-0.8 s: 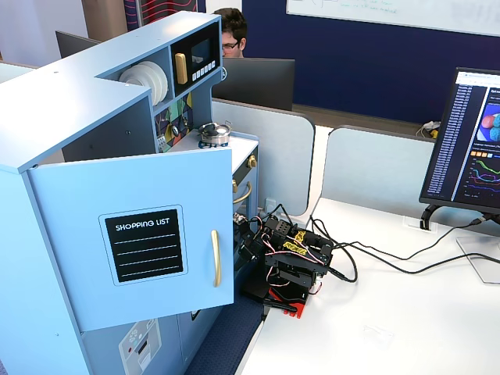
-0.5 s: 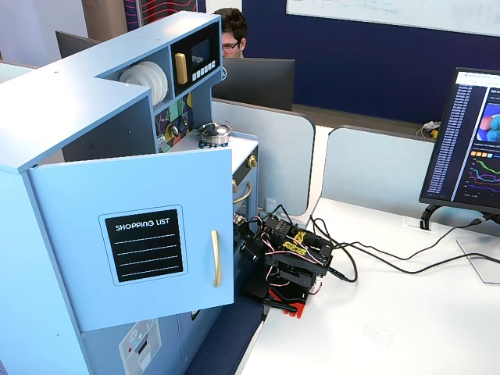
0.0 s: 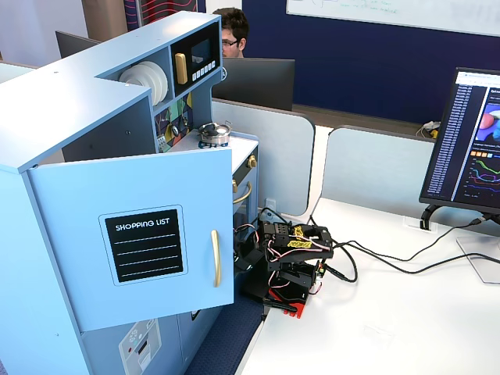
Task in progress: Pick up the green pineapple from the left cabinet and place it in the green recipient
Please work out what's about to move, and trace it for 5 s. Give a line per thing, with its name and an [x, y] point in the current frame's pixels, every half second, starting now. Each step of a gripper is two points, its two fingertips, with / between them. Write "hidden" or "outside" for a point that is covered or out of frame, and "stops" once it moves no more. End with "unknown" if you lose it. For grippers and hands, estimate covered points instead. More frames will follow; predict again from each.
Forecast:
black robot gripper: [212, 279]/[214, 274] [200, 269]/[202, 259] [187, 259]/[190, 245] [176, 252]/[180, 233] [173, 252]/[177, 236] [171, 252]/[174, 239] [169, 244]/[172, 234] [173, 209]/[176, 200] [176, 174]/[181, 165] [174, 154]/[178, 144] [162, 158]/[165, 146]

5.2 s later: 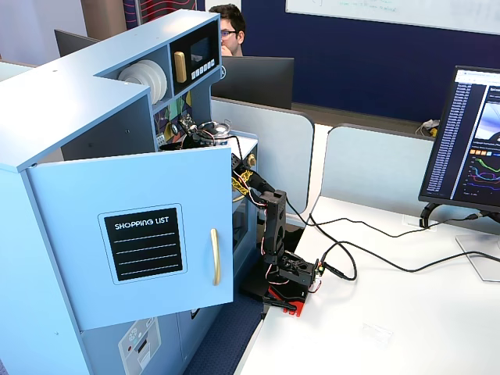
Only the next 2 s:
black robot gripper: [158, 159]/[160, 147] [171, 162]/[175, 150] [205, 195]/[210, 185] [218, 243]/[220, 238] [221, 257]/[223, 254]

